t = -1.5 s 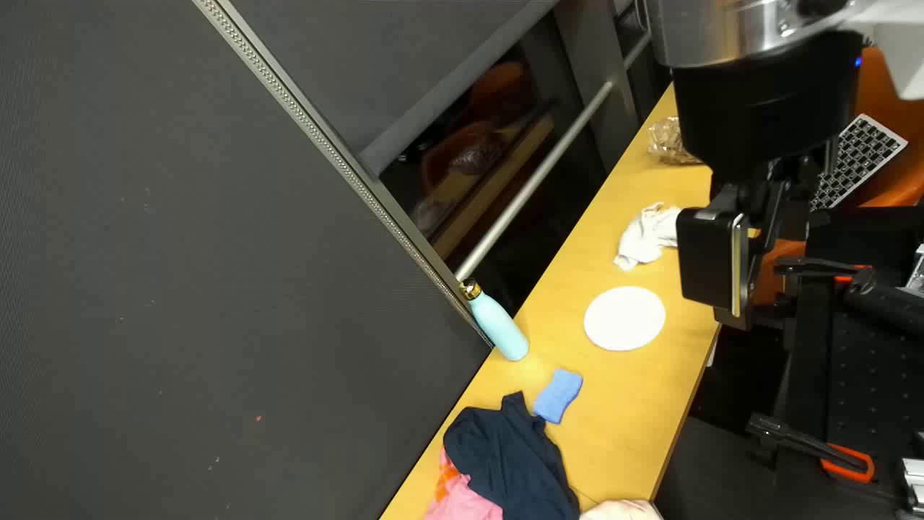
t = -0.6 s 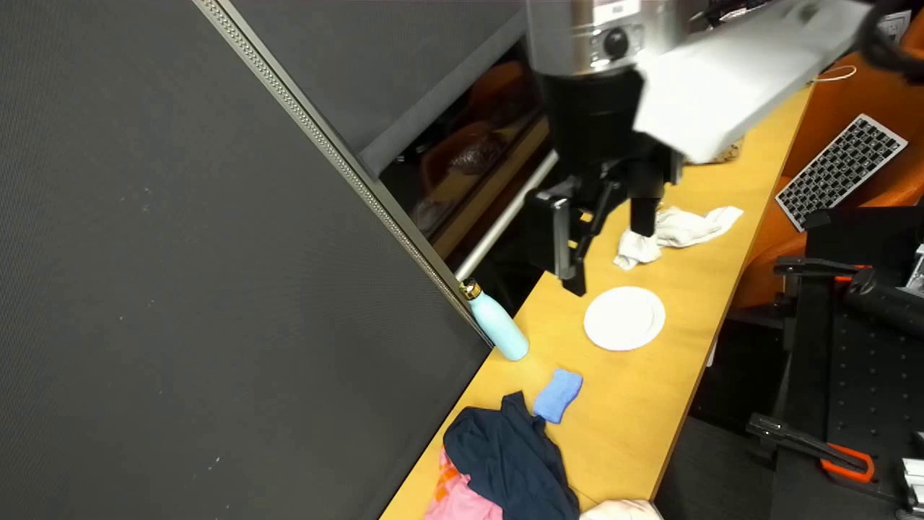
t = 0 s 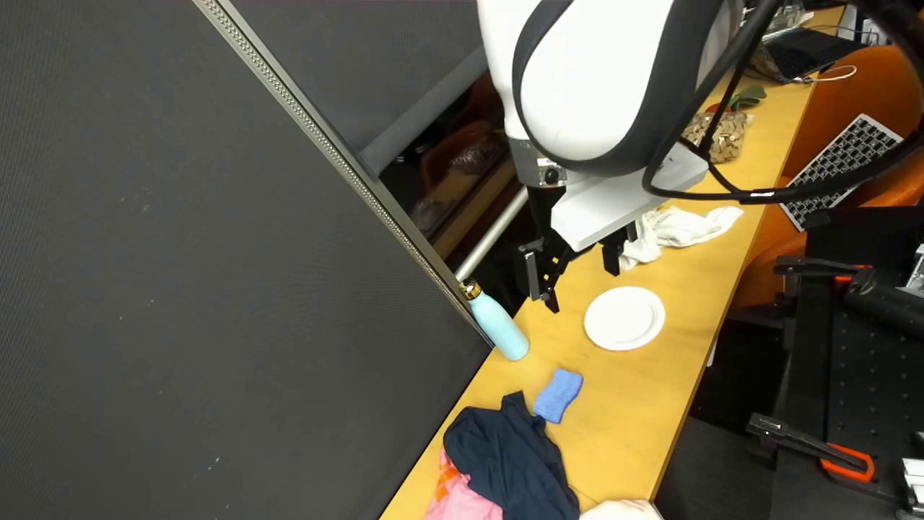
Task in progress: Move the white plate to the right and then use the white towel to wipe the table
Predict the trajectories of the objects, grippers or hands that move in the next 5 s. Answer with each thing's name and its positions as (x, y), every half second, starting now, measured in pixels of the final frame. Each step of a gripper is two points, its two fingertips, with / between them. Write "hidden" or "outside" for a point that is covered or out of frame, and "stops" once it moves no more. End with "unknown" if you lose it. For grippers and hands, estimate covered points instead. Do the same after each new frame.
white plate: (624, 318) (624, 318) (624, 318) (624, 318) (623, 317) (620, 312) (614, 297) (608, 282) (609, 269) stops
gripper: (609, 271)/(554, 305) (640, 272)/(590, 295) (627, 307)/(584, 325) (625, 311)/(586, 326) (630, 325)/(607, 333) (616, 329)/(612, 330) (609, 314)/(605, 314) (601, 292)/(598, 293) (604, 275)/(596, 277) (613, 233)/(585, 241) (698, 204)/(658, 218)

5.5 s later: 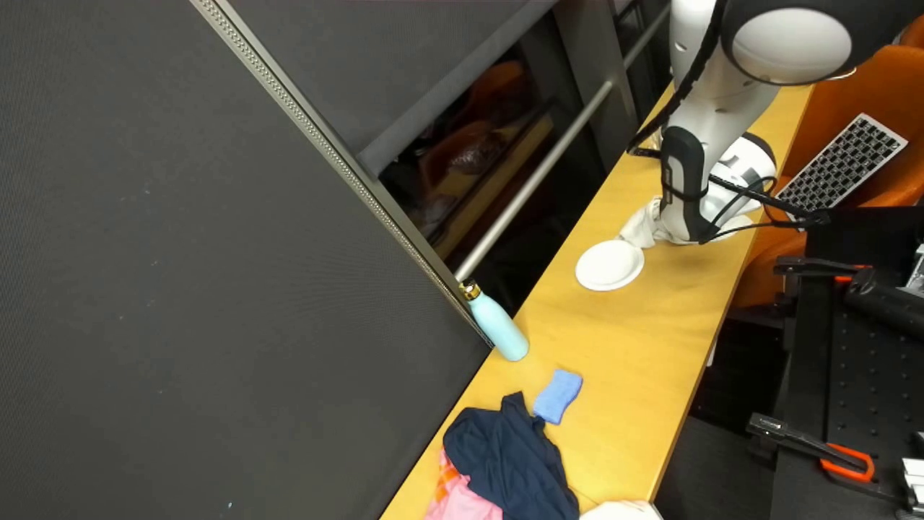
white plate: (609, 266) (609, 266) (605, 268) (595, 275) (573, 289) (556, 300) hidden hidden (556, 300) stops
white towel: (681, 227) (681, 227) (676, 236) (659, 263) (623, 324) (594, 383) (597, 435) (602, 438) (615, 423) (652, 380) (670, 340)
gripper: (725, 208)/(684, 223) (702, 225)/(671, 236) (695, 233)/(685, 236) (678, 277)/(672, 278) (623, 333)/(616, 333) (567, 378)/(559, 377) (573, 436)/(565, 435) (574, 439)/(567, 439) (591, 432)/(584, 433) (632, 385)/(625, 386) (665, 339)/(658, 340)

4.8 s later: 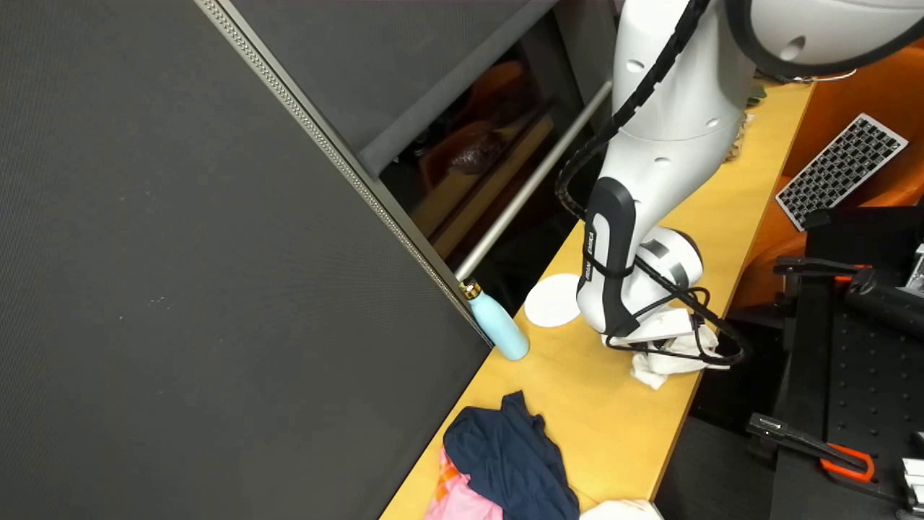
white towel: (674, 352) (659, 327) (576, 380) (538, 452) (524, 409) (566, 363) (617, 347) (637, 361) (645, 361) (650, 365) (651, 370)
navy blue garment: (511, 464) (511, 464) (511, 464) (502, 476) stops
gripper: (659, 358)/(652, 359) (645, 328)/(639, 329) (559, 372)/(552, 372) (516, 447)/(509, 448) (469, 409)/(461, 409) (535, 339)/(526, 340) (601, 327)/(593, 327) (619, 338)/(612, 335) (632, 339)/(624, 338) (640, 341)/(612, 340) (670, 296)/(620, 301)

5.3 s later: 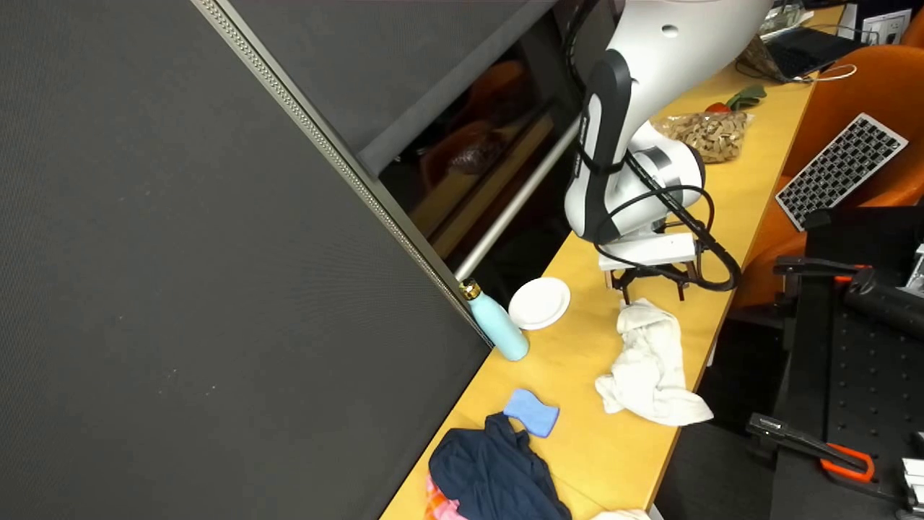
white towel: (651, 370) (651, 370) (651, 371) (645, 387) (626, 435) (624, 427) (650, 363) (672, 319) (635, 312) (598, 365) (568, 412)
gripper: (680, 298)/(631, 302) (684, 321)/(639, 326) (651, 335)/(633, 337) (644, 351)/(644, 351) (616, 394)/(615, 394) (608, 403)/(607, 403) (644, 338)/(643, 338) (672, 298)/(671, 298) (632, 296)/(631, 296) (576, 334)/(576, 334) (550, 390)/(550, 390)

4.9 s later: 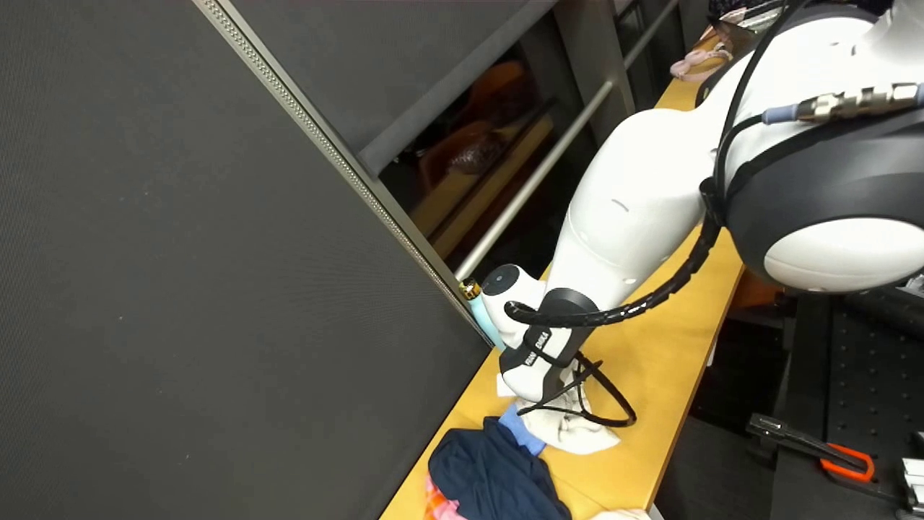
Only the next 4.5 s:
white towel: (566, 412) (583, 414) (639, 374) (695, 317) (713, 269) (663, 306) (604, 355) (569, 387) (565, 400) (560, 412)
gripper: (550, 386)/(550, 386) (575, 386)/(575, 386) (638, 345)/(637, 345) (699, 295)/(699, 295) (721, 248)/(721, 248) (669, 256)/(668, 256) (595, 307)/(595, 307) (553, 382)/(553, 382) (560, 401)/(548, 400) (570, 353)/(533, 350)

